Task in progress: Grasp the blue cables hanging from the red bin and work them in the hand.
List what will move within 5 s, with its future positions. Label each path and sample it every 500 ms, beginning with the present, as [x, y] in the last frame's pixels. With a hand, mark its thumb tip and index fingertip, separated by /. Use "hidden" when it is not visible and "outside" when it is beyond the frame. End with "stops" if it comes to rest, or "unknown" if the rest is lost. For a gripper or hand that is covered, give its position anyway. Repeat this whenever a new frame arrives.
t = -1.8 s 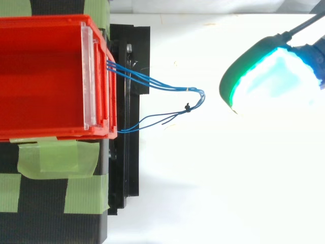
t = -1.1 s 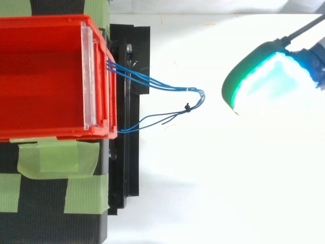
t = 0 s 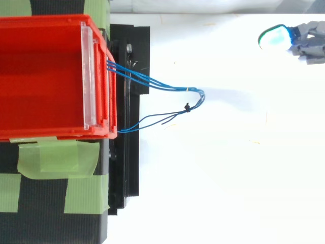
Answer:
blue cable bundle: [161, 94] [161, 94] [161, 94] [159, 102] [160, 109] [164, 115] [171, 116] [187, 108] [187, 103] [187, 98] [185, 91]
robot hand: [324, 84]/[263, 48] [254, 79]/[178, 47] [234, 119]/[144, 74] [219, 150]/[146, 110] [216, 156]/[148, 127] [210, 157]/[148, 132] [221, 165]/[151, 136] [225, 166]/[152, 133] [235, 163]/[161, 131] [245, 160]/[170, 130] [236, 142]/[172, 127]

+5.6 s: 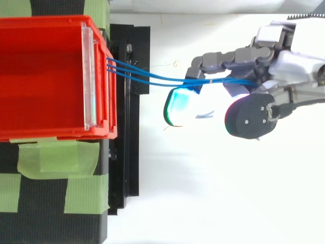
blue cable bundle: [182, 82] [183, 76] [182, 66] [183, 59] [182, 54] [183, 53] [186, 47] [187, 38] [187, 33] [187, 27] [189, 36]
robot hand: [225, 121]/[175, 124] [218, 108]/[172, 109] [214, 87]/[174, 92] [211, 67]/[173, 75] [207, 57]/[169, 67] [201, 52]/[177, 67] [198, 31]/[191, 56] [200, 18]/[195, 42] [202, 9]/[199, 26] [205, 0]/[202, 10] [196, 10]/[198, 26]

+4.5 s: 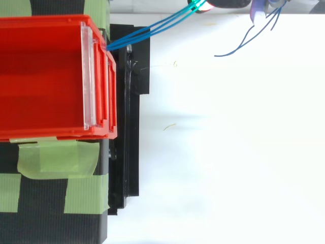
blue cable bundle: [187, 27] [189, 36] [190, 45] [190, 50] [195, 57] [195, 64] [195, 69] [194, 69] stops
robot hand: [205, 0]/[202, 10] [196, 10]/[198, 26] [191, 25]/[195, 42] [186, 36]/[192, 51] [195, 51]/[202, 62] [198, 66]/[204, 75] [198, 75]/[204, 82] [195, 75]/[201, 81] [191, 76]/[199, 80] [192, 75]/[199, 79] [190, 70]/[198, 77]

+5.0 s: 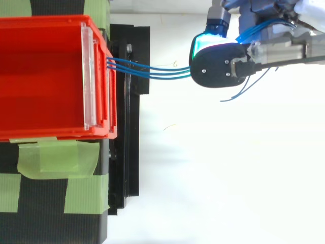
blue cable bundle: [194, 66] [194, 64] [194, 61] [195, 59] [198, 56] [198, 55] [199, 51] [199, 44] [198, 35] [197, 26] [196, 23]
robot hand: [190, 70]/[198, 77] [190, 70]/[197, 75] [190, 69]/[195, 73] [192, 73]/[195, 72] [199, 84]/[197, 72] [207, 90]/[200, 75] [206, 76]/[207, 70] [207, 49]/[211, 50] [205, 21]/[212, 25] [200, 4]/[210, 5] [200, 0]/[206, 0]

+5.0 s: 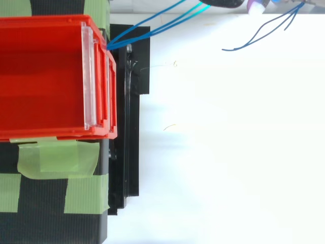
blue cable bundle: [196, 23] [197, 29] [199, 34] [200, 40] [202, 53] [203, 61] [203, 69] [205, 70] [204, 69] [205, 67] [208, 64]
robot hand: [200, 0]/[206, 0] [197, 6]/[201, 8] [194, 12]/[196, 16] [191, 18]/[191, 24] [190, 42]/[182, 50] [192, 57]/[185, 61] [194, 72]/[187, 73] [192, 70]/[187, 73] [189, 70]/[186, 71] [188, 68]/[185, 69] [190, 64]/[184, 63]

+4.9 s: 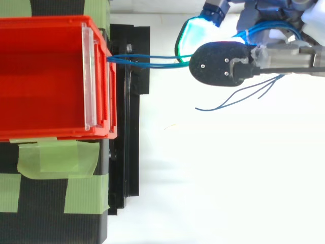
blue cable bundle: [207, 64] [209, 62] [210, 60] [210, 60] [210, 62] [210, 61] [208, 56] [208, 55] [207, 54] [207, 56] [206, 57]
robot hand: [189, 65]/[184, 64] [191, 60]/[183, 59] [192, 58]/[182, 55] [191, 61]/[181, 58] [188, 66]/[180, 62] [188, 64]/[180, 62] [189, 50]/[179, 51] [189, 50]/[179, 52] [189, 49]/[178, 52] [188, 50]/[175, 51] [187, 50]/[173, 50]

